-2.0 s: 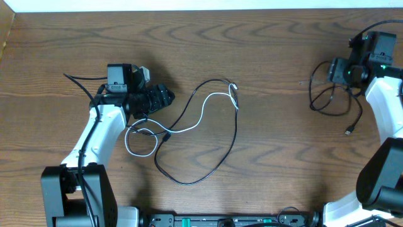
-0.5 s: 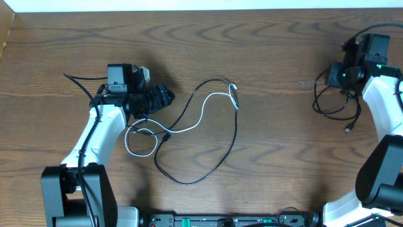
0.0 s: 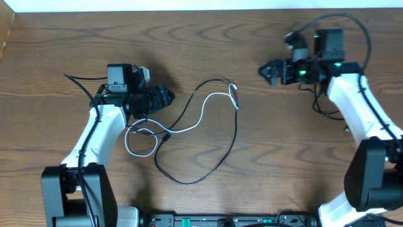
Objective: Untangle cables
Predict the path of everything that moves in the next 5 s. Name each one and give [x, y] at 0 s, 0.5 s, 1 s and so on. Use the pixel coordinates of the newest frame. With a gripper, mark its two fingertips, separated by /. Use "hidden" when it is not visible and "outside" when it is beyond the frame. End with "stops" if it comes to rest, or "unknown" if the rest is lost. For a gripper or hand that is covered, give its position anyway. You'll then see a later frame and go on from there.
white USB cable: [179, 123] [179, 123] [179, 123] [179, 123] [179, 123] [180, 121] [189, 116] [197, 111] stops
robot's left gripper: [157, 102]/[175, 95] [154, 102]/[172, 95] [149, 103]/[168, 96] [143, 105]/[163, 97] [143, 106]/[163, 98] [148, 106]/[167, 98] [162, 102]/[178, 94] stops
robot's right gripper: [256, 72]/[278, 68] [219, 89]/[242, 79] [206, 94]/[230, 84] [215, 100]/[232, 96] [228, 101]/[234, 100] [227, 98]/[227, 98] [266, 57]/[266, 57] [270, 67]/[292, 65] [221, 94]/[234, 95] [207, 114]/[221, 122] [209, 110]/[224, 125]

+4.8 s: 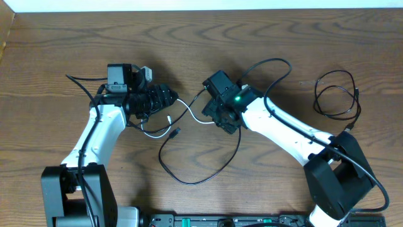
white USB cable: [198, 110] [198, 110] [195, 108] [190, 106] [183, 105] [206, 102] [229, 92] [227, 66] [249, 59] [277, 62] [315, 97]
loose black USB cable: [191, 134] [191, 134] [191, 134] [191, 134] [191, 134] [197, 139] [204, 141] [205, 132] [201, 126] stops
robot's left gripper: [161, 102]/[178, 95] [161, 102]/[178, 95] [161, 102]/[178, 95] [159, 101]/[176, 94] [159, 100]/[176, 93] [147, 100]/[164, 91] [143, 103]/[160, 93] [152, 101]/[168, 93] [161, 99]/[174, 93] stops
robot's right gripper: [208, 112]/[223, 124] [209, 113]/[223, 127] [214, 116]/[214, 116] [211, 112]/[211, 112] [212, 104]/[212, 104] [211, 82]/[211, 82] [235, 67]/[235, 67] [240, 28]/[240, 28] [262, 15]/[262, 15] [304, 25]/[304, 25] [337, 57]/[337, 57]

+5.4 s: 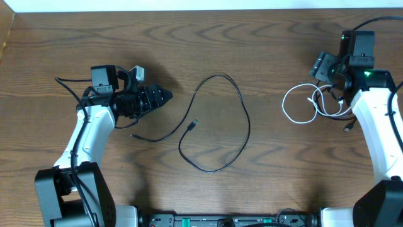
loose black USB cable: [201, 125] [201, 125] [201, 125] [201, 125] [201, 123] [210, 105] [248, 71] [286, 71] [297, 76] [300, 82] [303, 89]
robot's right gripper: [316, 64]/[341, 74] [275, 72]/[303, 70] [232, 94]/[254, 85] [218, 88]/[239, 76] [223, 81]/[226, 80] [231, 50]/[231, 50] [290, 9]/[290, 9] [338, 19]/[338, 19] [320, 61]/[342, 59] [287, 69]/[320, 66] [280, 70]/[312, 68]

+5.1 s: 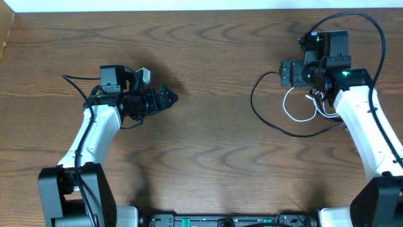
robot's left gripper: [157, 104]/[178, 97] [155, 103]/[176, 96] [143, 69]/[171, 73] [124, 75]/[158, 82] [121, 105]/[156, 112] [121, 120]/[155, 124] [121, 127]/[154, 130] [126, 131]/[157, 134] [129, 137]/[159, 139] [132, 142]/[160, 145] [132, 145]/[161, 147]
robot's right gripper: [280, 70]/[312, 68] [280, 70]/[312, 68] [280, 70]/[311, 68] [280, 70]/[311, 68] [280, 71]/[311, 68] [280, 71]/[311, 68] [280, 71]/[311, 68] [280, 71]/[311, 68] [287, 78]/[320, 76] [302, 85]/[341, 81] [307, 105]/[348, 102]

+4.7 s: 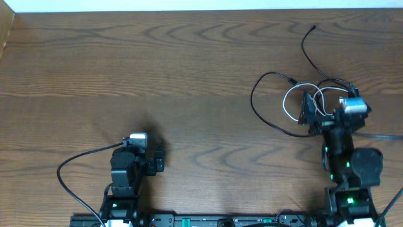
robot's right gripper: [306, 91]/[346, 87] [307, 115]/[347, 112] [295, 129]/[331, 125] stops

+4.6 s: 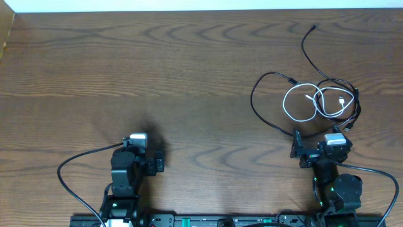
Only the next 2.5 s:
robot's left gripper: [132, 145]/[161, 147] [127, 143]/[156, 144] [100, 132]/[134, 127] [109, 129]/[143, 127] stops

